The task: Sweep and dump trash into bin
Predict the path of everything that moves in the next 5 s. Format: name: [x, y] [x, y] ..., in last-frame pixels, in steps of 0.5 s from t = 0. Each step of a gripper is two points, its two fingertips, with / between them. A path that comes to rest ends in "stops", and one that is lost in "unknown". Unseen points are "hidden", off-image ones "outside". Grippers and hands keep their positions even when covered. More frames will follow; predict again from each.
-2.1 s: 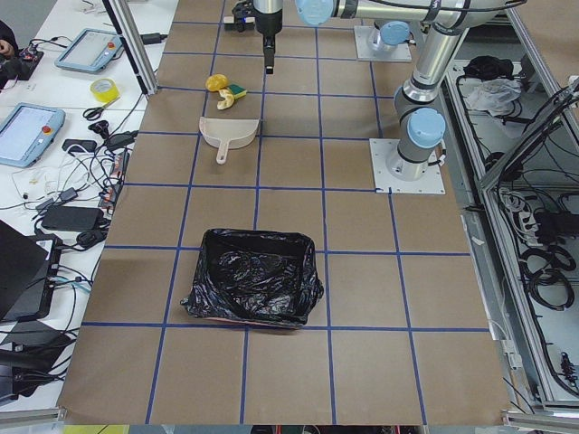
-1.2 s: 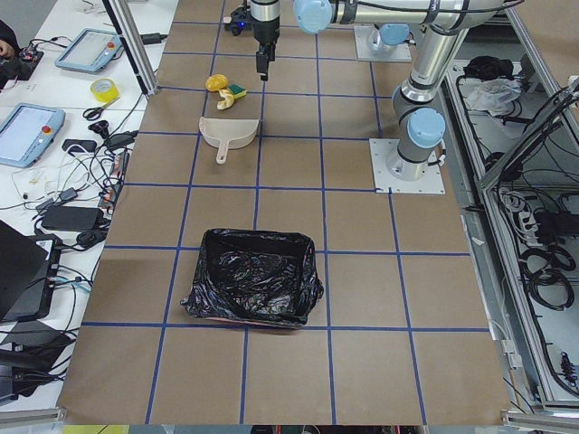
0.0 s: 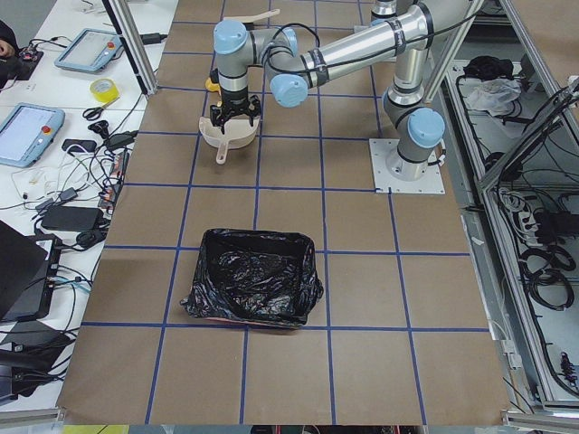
beige hand brush with black bristles: [247, 21] [247, 21] [247, 21] [247, 21] [246, 20] [245, 20] [243, 19] [237, 26] [229, 37] [230, 50] [232, 63]
robot's left gripper: [224, 134]/[250, 127] [216, 138]/[240, 130] [212, 141]/[235, 140] [213, 143]/[235, 144] [213, 146]/[235, 146] [214, 149]/[238, 149] [215, 152]/[239, 150] [216, 153]/[239, 151] [219, 154]/[237, 152] [224, 154]/[232, 154] [223, 154]/[232, 153]
robot's right gripper: outside [267, 10]/outside [270, 18]/[266, 8] [271, 21]/[267, 11] [271, 22]/[268, 13] [270, 20]/[269, 17] [269, 19]/[269, 16] [262, 21]/[262, 18] [255, 35]/[255, 32] [252, 53]/[253, 50] [257, 64]/[257, 60]

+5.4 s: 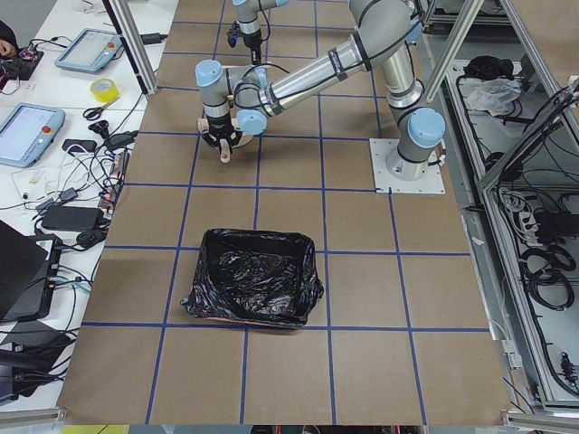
beige hand brush with black bristles: [233, 73] [234, 87] [238, 101] [246, 110] [247, 99] [240, 86] [227, 74] [216, 69] [210, 73] [206, 82] [202, 87]
yellow and green sponge: [237, 91] [237, 103] [238, 116] [241, 128] stops
pale yellow croissant: [226, 99] [227, 107] [228, 114] [228, 120] stops
robot's right gripper: [259, 73]/[260, 69] [259, 87]/[259, 83] [265, 105]/[265, 101] [271, 119]/[271, 115] [277, 121]/[278, 116] [269, 104]/[270, 100] [255, 86]/[256, 82] [245, 74]/[245, 70] [238, 75]/[238, 71] [234, 78]/[233, 74] [230, 81]/[228, 77]

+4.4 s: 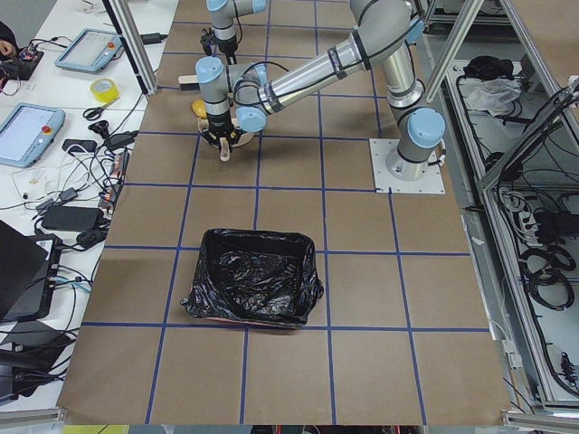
beige hand brush with black bristles: [206, 81] [202, 86] [202, 92] [210, 99] [218, 107] [222, 109] [219, 98] [222, 96] [225, 95] hidden hidden
orange potato-like lump: [203, 108] [203, 108] [204, 110] [207, 116] [211, 121] [214, 126] stops
robot's right gripper: [235, 78]/[233, 74] [230, 81]/[229, 77] [230, 85]/[229, 82] [237, 94]/[235, 90] [249, 104]/[247, 100] [256, 105]/[254, 101] [249, 92]/[248, 87] [250, 89]/[250, 85] [254, 88]/[253, 83] [260, 94]/[260, 90] [263, 104]/[264, 100]

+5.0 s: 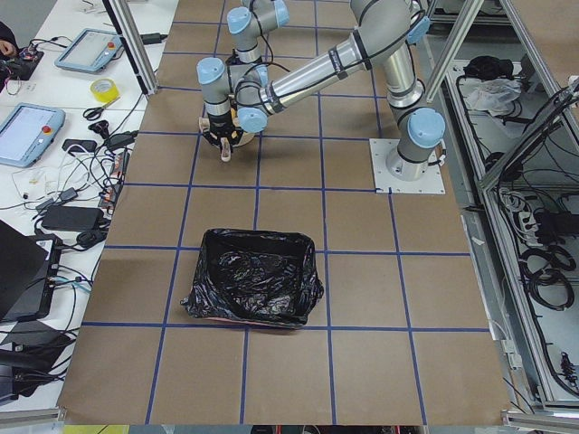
beige dustpan: [227, 134] [227, 134] [227, 133] [226, 134] [221, 141] [215, 147] [224, 173] [241, 211] [251, 237] [260, 262] [266, 281]
beige hand brush with black bristles: hidden hidden hidden hidden hidden [233, 26] [237, 15] [242, 11] [243, 14] [245, 18] [246, 20]
orange potato-like lump: [214, 128] [214, 128] [214, 128] [212, 129] [207, 137] [201, 145] [208, 170] [222, 206] hidden hidden hidden
yellow and green sponge: [241, 128] [241, 128] [242, 128] [241, 130] [238, 135] [235, 141] [248, 165] [269, 201] [278, 227] [287, 252] [290, 268]
pale yellow croissant: [233, 118] [232, 125] [232, 128] [231, 129] [228, 135] [224, 142] [235, 167] [254, 206] [260, 230] [266, 254] [268, 269]
robot's left gripper: [223, 152]/[231, 152] [223, 152]/[231, 151] [223, 152]/[231, 151] [222, 152]/[230, 151] [220, 152]/[228, 152] [215, 172]/[224, 171] [220, 197]/[230, 196] [234, 241]/[246, 240] [241, 287]/[254, 288] [241, 312]/[255, 314] [242, 309]/[256, 310]
robot's right gripper: [263, 104]/[264, 100] [265, 112]/[266, 109] [268, 115]/[269, 111] [265, 104]/[266, 99] [258, 68]/[259, 64] [259, 27]/[260, 23] [260, 10]/[260, 7] [264, 11]/[264, 8] [268, 16]/[268, 13] stops

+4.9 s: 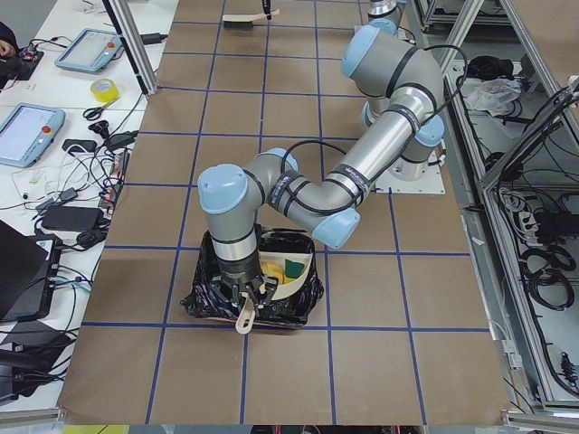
beige dustpan: [267, 280] [265, 281] [261, 280] [256, 273] [250, 267] [249, 258] [247, 244] [235, 208] [222, 172] [212, 140] [214, 137]
yellow and green sponge: [293, 270] [281, 263] [271, 258] [264, 257] [258, 256] [254, 258] stops
pale yellow croissant: [271, 271] [263, 263] [259, 257] hidden hidden hidden [254, 270] stops
robot's left gripper: [244, 312]/[258, 313] [241, 306]/[254, 306] [240, 306]/[254, 307] [240, 305]/[254, 306] [226, 283]/[241, 283] [226, 273]/[240, 273] [217, 263]/[230, 265] [203, 222]/[216, 225] [194, 176]/[205, 178] [198, 161]/[207, 161] [199, 155]/[208, 155]
robot's right gripper: [268, 20]/[268, 17] [268, 21]/[268, 15] [266, 11]/outside outside outside outside outside outside outside outside outside

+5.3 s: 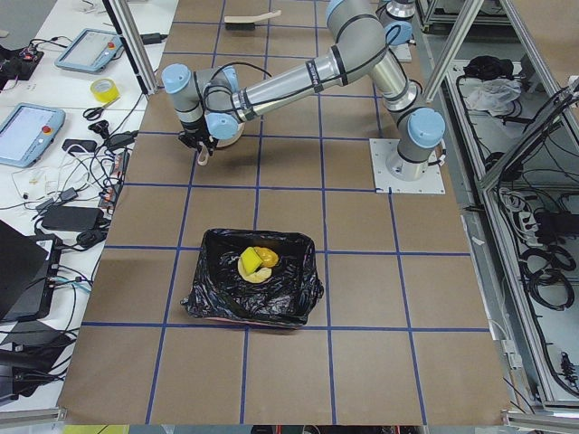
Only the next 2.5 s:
robot's left gripper: [201, 154]/[209, 154] [208, 155]/[216, 155] [205, 150]/[222, 148] [209, 127]/[232, 121] [227, 94]/[249, 83] [245, 74]/[260, 57]

